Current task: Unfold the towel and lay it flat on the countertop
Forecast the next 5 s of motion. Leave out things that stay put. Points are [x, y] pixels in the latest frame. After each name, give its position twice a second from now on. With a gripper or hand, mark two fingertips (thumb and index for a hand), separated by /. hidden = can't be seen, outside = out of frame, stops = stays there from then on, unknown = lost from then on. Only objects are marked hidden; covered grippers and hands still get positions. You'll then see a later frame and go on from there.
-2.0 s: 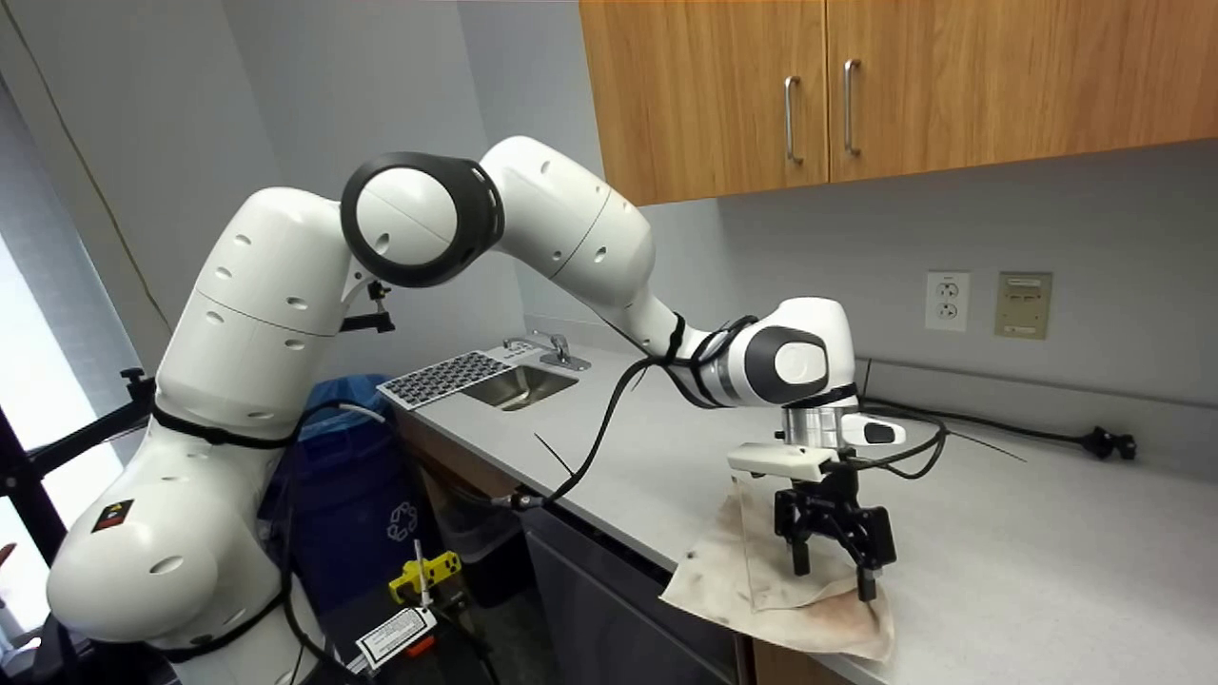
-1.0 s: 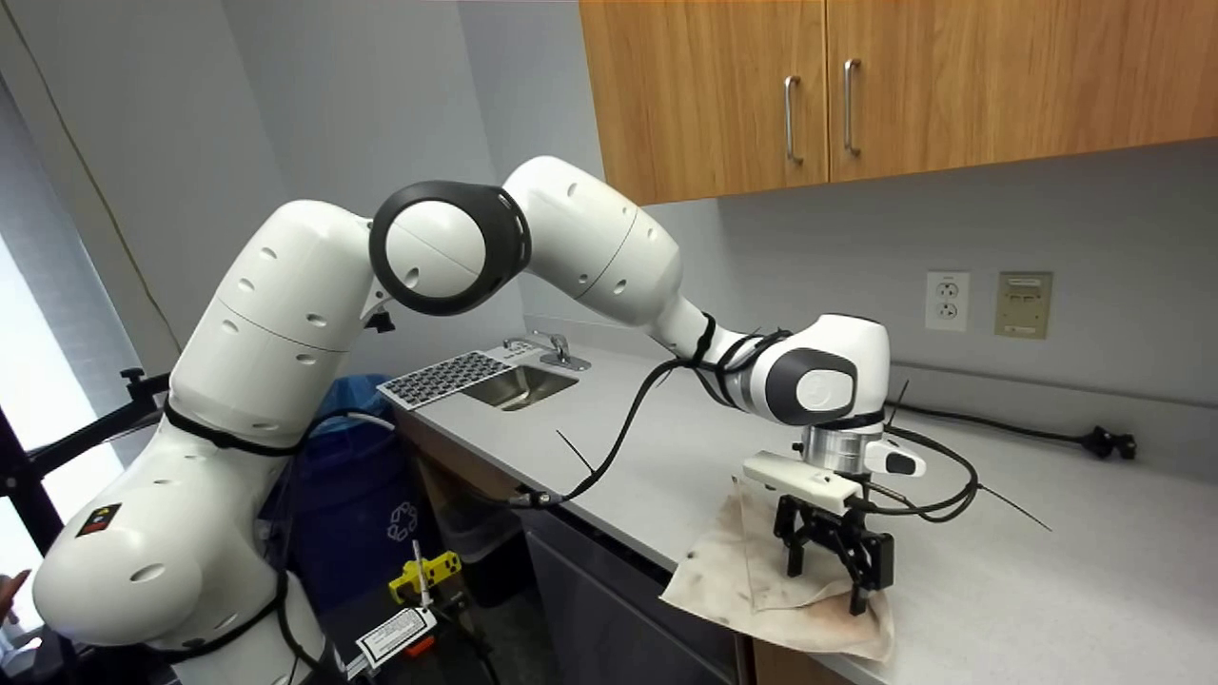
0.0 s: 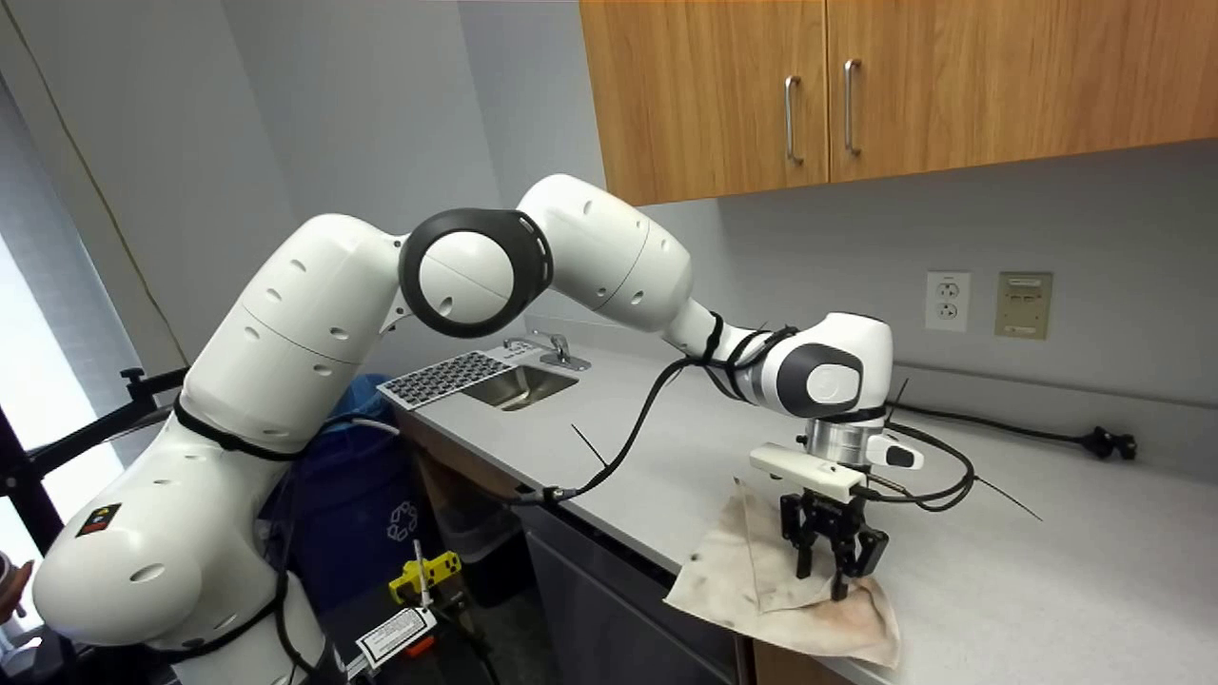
human hand: [30, 561]/[21, 611] [25, 558]/[9, 607] [22, 554]/[5, 591] [17, 549]/[5, 579] outside outside outside [88, 504]/[80, 525] outside outside outside
gripper: [841, 600]/[806, 580] [829, 590]/[827, 588] [845, 602]/[815, 585] [837, 599]/[821, 590] [822, 593]/[820, 592] [810, 558]/[809, 557] [835, 545]/[833, 544] [865, 542]/[851, 534] [881, 540]/[853, 519] [856, 553]/[821, 532] [845, 560]/[802, 539]

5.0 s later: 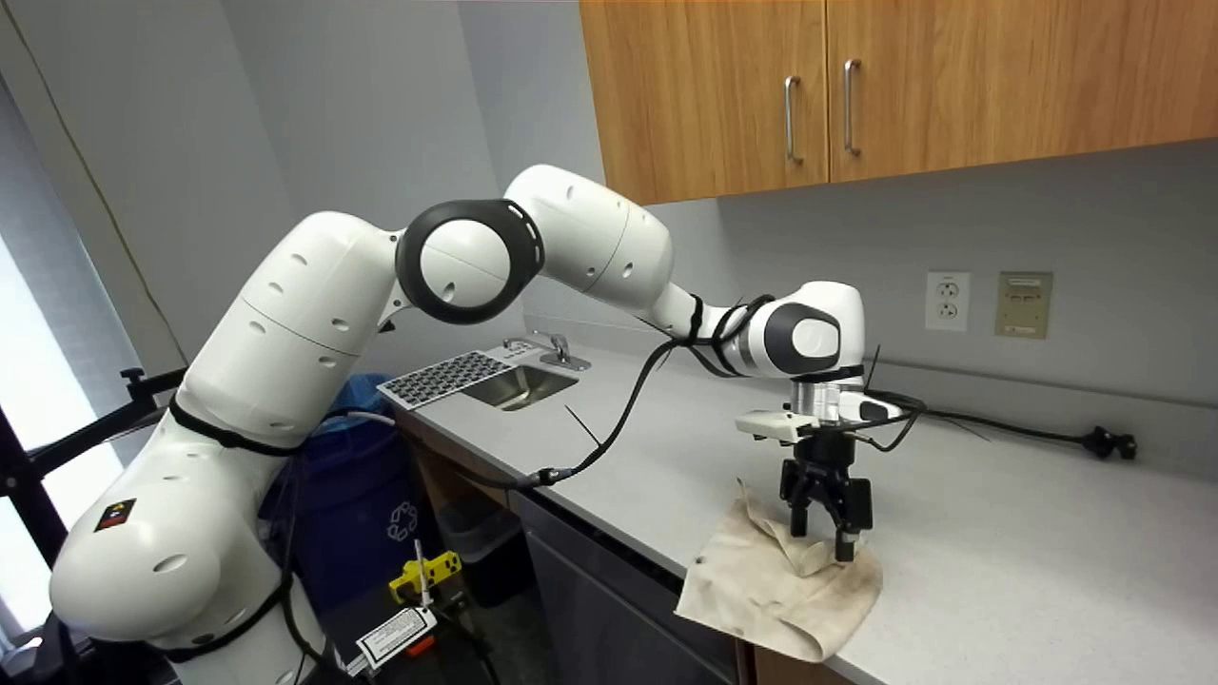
stained beige towel: [778, 578] [778, 578] [778, 578] [779, 577] [782, 570] [790, 558] [812, 557] [824, 561] stops
gripper: [845, 560]/[802, 539] [835, 595]/[799, 575] [814, 595]/[807, 591] [807, 573]/[807, 573] [817, 520]/[816, 520] [859, 467]/[859, 467] [916, 481]/[912, 478] [933, 511]/[912, 500] [896, 541]/[867, 529] [884, 591]/[853, 578] [887, 602]/[856, 589]

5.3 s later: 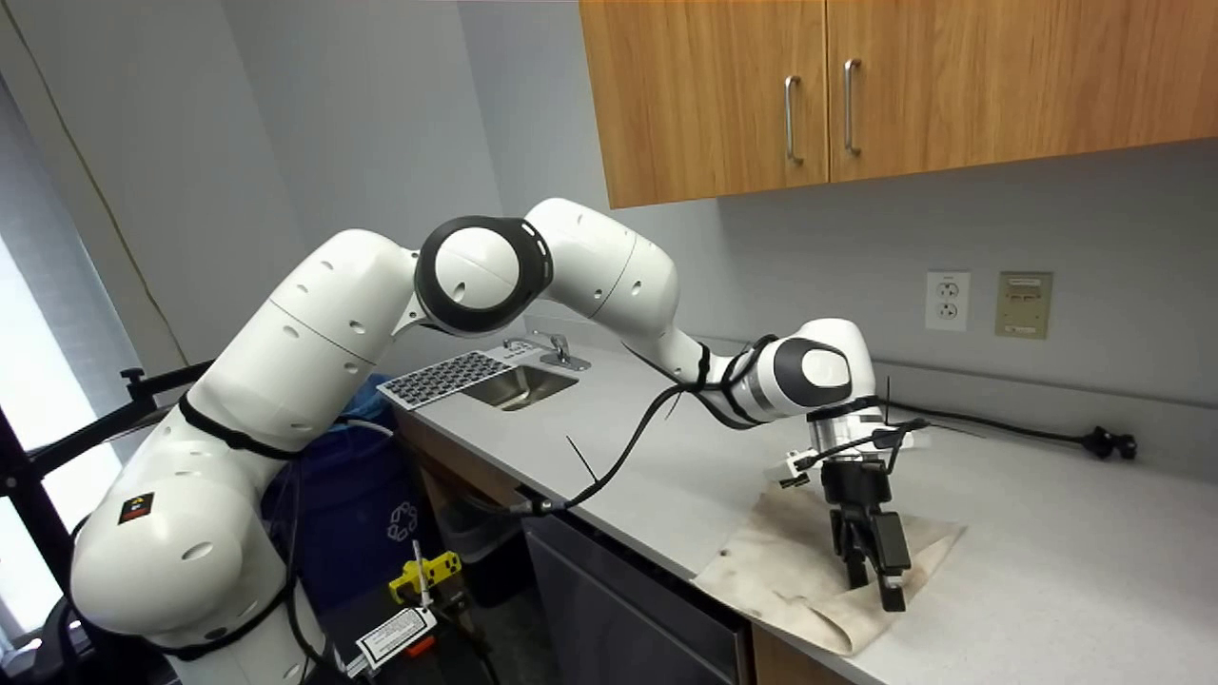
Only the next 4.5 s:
gripper: [896, 610]/[863, 596] [917, 626]/[882, 614] [930, 629]/[897, 621] [933, 622]/[907, 617] [906, 578]/[877, 573] [861, 536]/[824, 534] [814, 479]/[775, 485] [766, 449]/[728, 451] [737, 463]/[700, 459] [733, 467]/[696, 462]

